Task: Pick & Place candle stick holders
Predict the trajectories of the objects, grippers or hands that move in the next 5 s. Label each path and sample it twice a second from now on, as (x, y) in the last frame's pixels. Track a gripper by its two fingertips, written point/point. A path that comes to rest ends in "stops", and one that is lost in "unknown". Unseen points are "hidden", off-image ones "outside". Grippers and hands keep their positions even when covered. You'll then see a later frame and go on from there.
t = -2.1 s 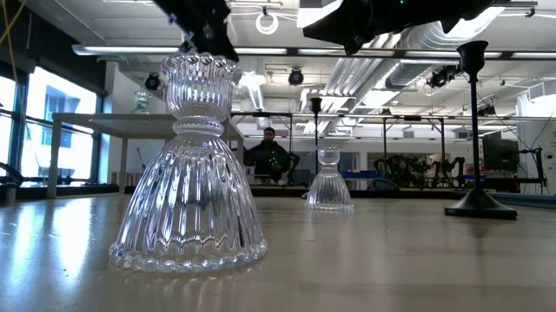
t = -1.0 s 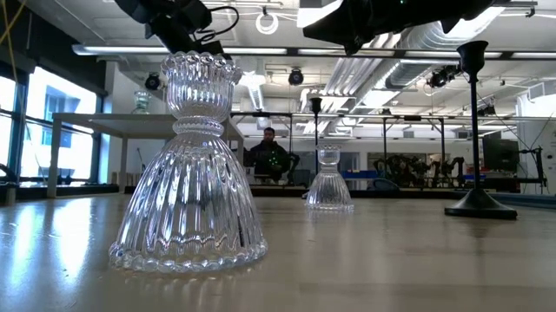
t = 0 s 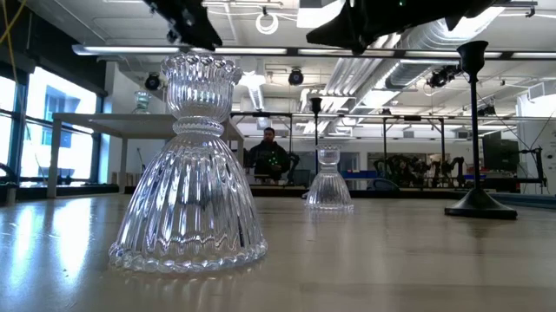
black metal candlestick holder: (316, 151) (316, 151) (316, 151) (316, 151) (303, 124) (279, 83) (265, 70) (255, 65) (244, 60) (210, 53) (176, 51)
robot's left gripper: (216, 49)/(222, 44) (235, 24)/(235, 23) (225, 43)/(225, 43) (224, 45)/(224, 45) (224, 47)/(224, 47) (236, 63)/(236, 62) (246, 44)/(241, 29) (262, 37)/(259, 22) (261, 28)/(261, 26) (243, 21)/(243, 20) (168, 8)/(168, 8)
robot's right gripper: (307, 37)/(307, 37) (335, 80)/(335, 80) (324, 108)/(332, 113) (307, 122)/(316, 126) (300, 99)/(301, 99) (275, 43)/(275, 43) (269, 3)/(269, 4) outside outside/(248, 1) outside (306, 30)/(306, 31)

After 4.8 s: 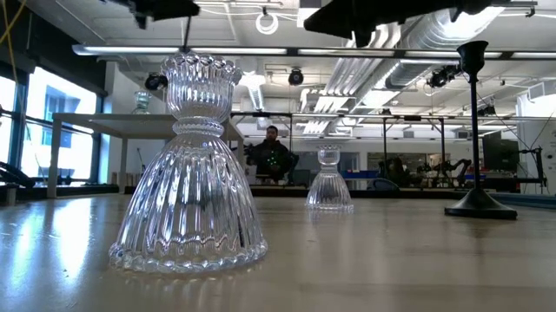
black metal candlestick holder: (185, 48) (161, 56) (138, 65) (133, 68) stops
robot's left gripper: (200, 9)/(200, 9) (151, 17)/(151, 17) (142, 55)/(143, 55) (140, 65)/(141, 65) (139, 64)/(139, 64) (141, 67)/(142, 67) (135, 64)/(141, 64) (127, 54)/(141, 53) (119, 39)/(127, 37) (138, 31)/(138, 31) (169, 45)/(169, 45)

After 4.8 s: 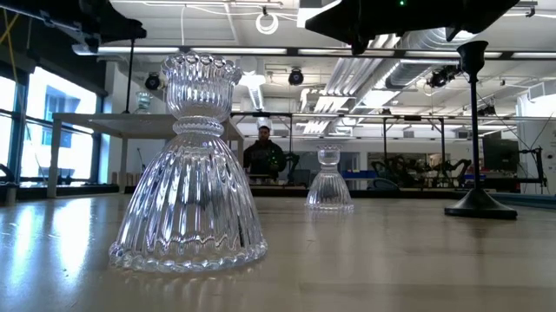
robot's left gripper: (149, 35)/(149, 35) (180, 59)/(180, 59) (107, 53)/(107, 53) outside outside outside outside outside outside outside outside

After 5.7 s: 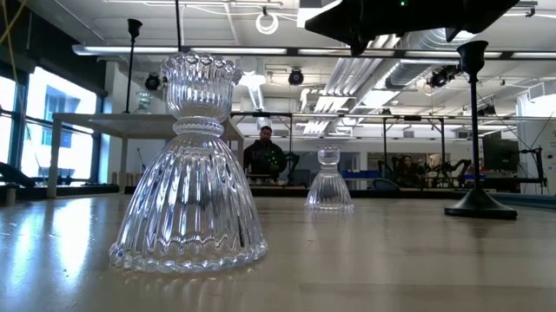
black metal candlestick holder: (180, 47) (177, 54) (175, 61) (173, 67) stops
black metal candlestick holder: (476, 130) (476, 130) (476, 130) (476, 130) (476, 130) (476, 130) (476, 130) (476, 130) (476, 130) (476, 130) (464, 125)
robot's left gripper: outside (181, 17)/(186, 14) (178, 37)/(184, 35) (179, 37)/(185, 35) (176, 35)/(185, 31) (169, 11)/(177, 7) (177, 1)/outside (188, 9)/(188, 8) (191, 14)/(191, 14) (192, 26)/(192, 26) (194, 30)/(193, 30)
robot's right gripper: (304, 24)/(304, 25) (304, 24)/(304, 25) (304, 25)/(304, 25) (304, 25)/(304, 25) (304, 25)/(304, 25) (305, 24)/(305, 24) (335, 2)/(335, 2) outside outside/(554, 75) (486, 72)/(484, 79) (459, 85)/(462, 88)

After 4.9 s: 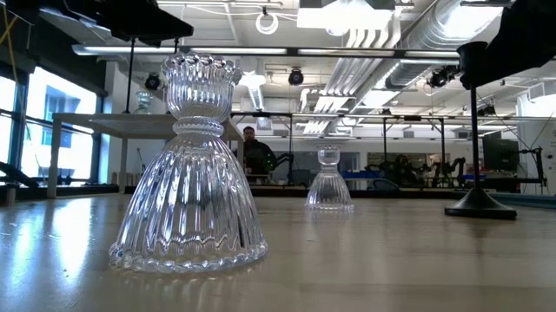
black metal candlestick holder: (476, 130) (416, 105) (355, 80) (294, 70) (236, 111) (220, 132) stops
robot's left gripper: (194, 30)/(193, 30) (193, 30)/(193, 30) (194, 30)/(193, 30) (177, 20)/(176, 20) (180, 28)/(179, 28) (181, 31)/(181, 31) (183, 35)/(182, 35) (190, 55)/(190, 55) (196, 95)/(196, 95) (203, 108)/(206, 101) (216, 104)/(220, 99)
robot's right gripper: (461, 84)/(463, 88) (458, 85)/(459, 85) (409, 28)/(410, 31) (288, 20)/(289, 23) (232, 66)/(234, 68) (198, 90)/(201, 93) (202, 69)/(213, 79) outside/(259, 3) (313, 23)/(313, 25) (313, 19)/(313, 19) (313, 19)/(313, 19)

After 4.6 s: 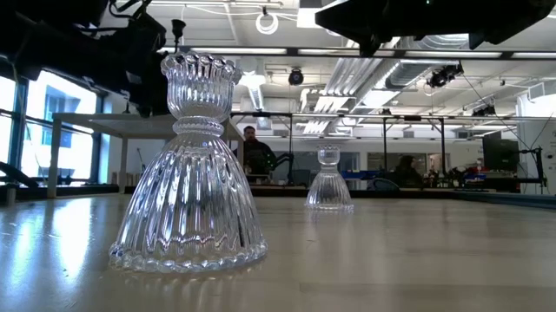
black metal candlestick holder: (219, 135) (219, 135) (219, 135) (219, 135) (219, 135) (219, 135) (223, 79) (223, 56) (216, 58) (211, 61) (210, 63)
robot's left gripper: (207, 108)/(211, 99) (218, 104)/(221, 100) (221, 100)/(222, 99) (220, 105)/(223, 98) (228, 103)/(231, 97) (231, 99)/(231, 98) (229, 49)/(230, 47) (236, 6)/(238, 4) (225, 42)/(227, 41) (224, 54)/(227, 53) (223, 55)/(226, 54)

